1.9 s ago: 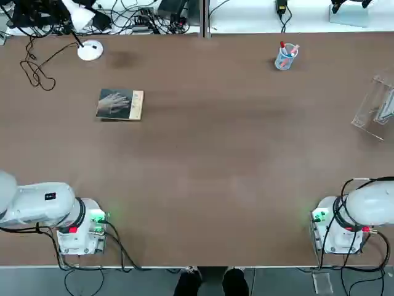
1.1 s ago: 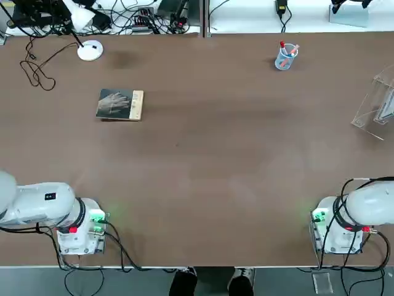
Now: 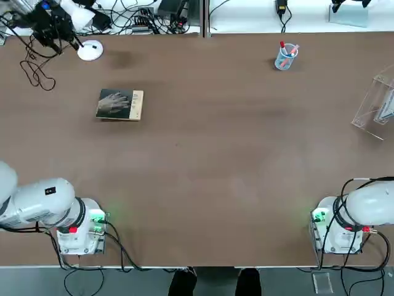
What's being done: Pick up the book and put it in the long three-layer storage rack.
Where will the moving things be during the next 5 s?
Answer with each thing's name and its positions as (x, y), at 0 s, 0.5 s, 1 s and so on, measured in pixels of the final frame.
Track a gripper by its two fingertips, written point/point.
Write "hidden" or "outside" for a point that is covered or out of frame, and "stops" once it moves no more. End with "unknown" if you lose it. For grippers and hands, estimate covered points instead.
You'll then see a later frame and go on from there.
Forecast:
left gripper: (60, 53)/(78, 48) (70, 68)/(84, 64) (77, 79)/(89, 74) (83, 88)/(93, 82) (88, 94)/(97, 88) (90, 96)/(97, 90) (92, 98)/(98, 91) (95, 98)/(100, 91) (97, 98)/(103, 90) (100, 99)/(105, 90) (102, 99)/(107, 91)

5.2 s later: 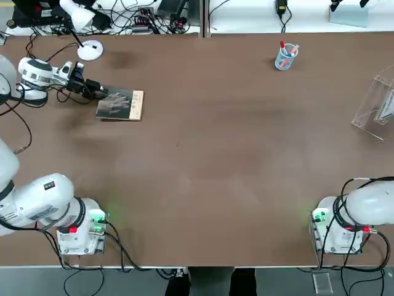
dark book with a hand on the cover: (120, 105) (120, 105) (120, 105) (120, 105) (120, 105) (120, 105) (120, 105) (120, 105) (121, 107) (120, 105) (120, 96)
left gripper: (103, 99)/(108, 91) (104, 98)/(108, 92) (104, 98)/(108, 92) (104, 98)/(108, 93) (105, 97)/(108, 94) (105, 97)/(107, 94) (104, 98)/(106, 95) (104, 98)/(106, 96) (105, 100)/(106, 98) (104, 96)/(106, 95) (104, 86)/(106, 84)

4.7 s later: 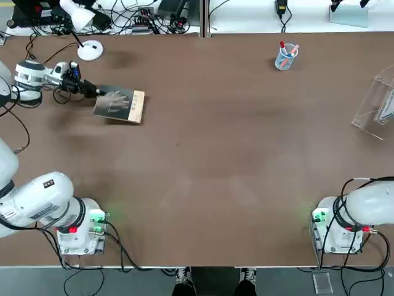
dark book with a hand on the cover: (119, 104) (121, 90) (131, 79) (143, 68) (157, 57) (174, 52) (198, 53) (216, 54) (231, 55) (240, 59) (247, 64)
left gripper: (103, 95)/(105, 93) (105, 80)/(107, 77) (114, 67)/(116, 65) (126, 56)/(128, 54) (139, 46)/(141, 44) (156, 40)/(158, 37) (179, 40)/(180, 37) (196, 41)/(198, 39) (210, 44)/(211, 41) (220, 48)/(222, 45) (227, 53)/(228, 50)
right gripper: (332, 11)/(362, 7) (333, 11)/(362, 7) (333, 12)/(363, 8) (332, 14)/(361, 10) (326, 20)/(354, 16) (318, 25)/(344, 23) (305, 32)/(329, 33) (296, 35)/(317, 40) (290, 37)/(308, 46) (290, 39)/(304, 52) (291, 42)/(300, 59)

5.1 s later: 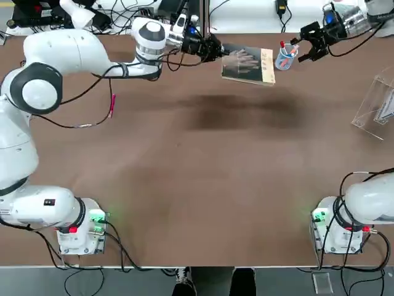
dark book with a hand on the cover: (248, 65) (249, 63) (251, 51) (255, 49) (256, 50) (261, 51) (262, 52) (262, 51) (269, 51) (282, 48) (304, 46)
left gripper: (228, 54)/(230, 51) (229, 52)/(230, 50) (229, 44)/(230, 42) (233, 43)/(233, 40) (234, 43)/(234, 40) (239, 44)/(239, 42) (239, 44)/(239, 42) (238, 45)/(239, 40) (235, 48)/(240, 37) (233, 49)/(239, 33) (226, 50)/(235, 34)
right gripper: (291, 43)/(299, 60) (289, 47)/(294, 65) (285, 45)/(288, 66) (281, 43)/(284, 65) (279, 43)/(283, 65) (273, 45)/(277, 68) (271, 48)/(276, 66) (273, 52)/(276, 59) (281, 50)/(284, 54) (296, 43)/(298, 46) (318, 37)/(320, 41)

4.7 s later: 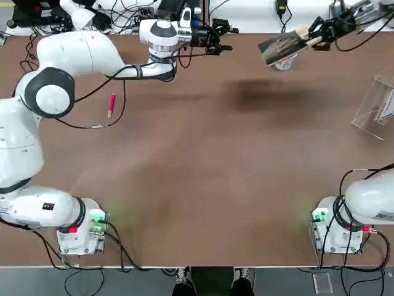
dark book with a hand on the cover: (289, 46) (313, 46) (337, 48) (358, 55) (373, 60) (380, 64) (387, 67) (390, 70) (391, 75) (393, 79) (393, 79)
left gripper: (232, 48)/(238, 31) (223, 52)/(232, 37) (212, 54)/(226, 41) (196, 50)/(213, 41) (175, 48)/(192, 42) (151, 45)/(169, 41) (127, 43)/(147, 39) (115, 42)/(135, 40) (99, 43)/(120, 41) (87, 45)/(111, 43) (78, 46)/(102, 44)
right gripper: (303, 39)/(305, 42) (328, 36)/(330, 40) (352, 36)/(354, 39) (370, 42)/(371, 45) (383, 46)/(385, 48) outside outside outside outside outside outside

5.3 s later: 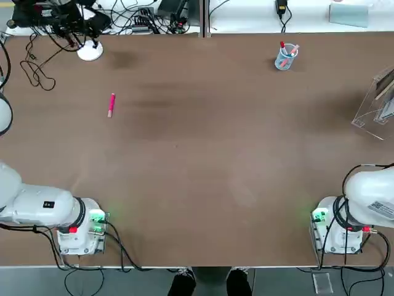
dark book with a hand on the cover: (393, 79) (392, 79) (393, 81) (393, 82) (392, 81) (391, 80) (390, 78) (389, 78) (388, 78) (386, 81) (384, 85)
left gripper: (73, 46)/(97, 44) (61, 40)/(87, 38) (49, 35)/(77, 33) (45, 35)/(73, 32) stops

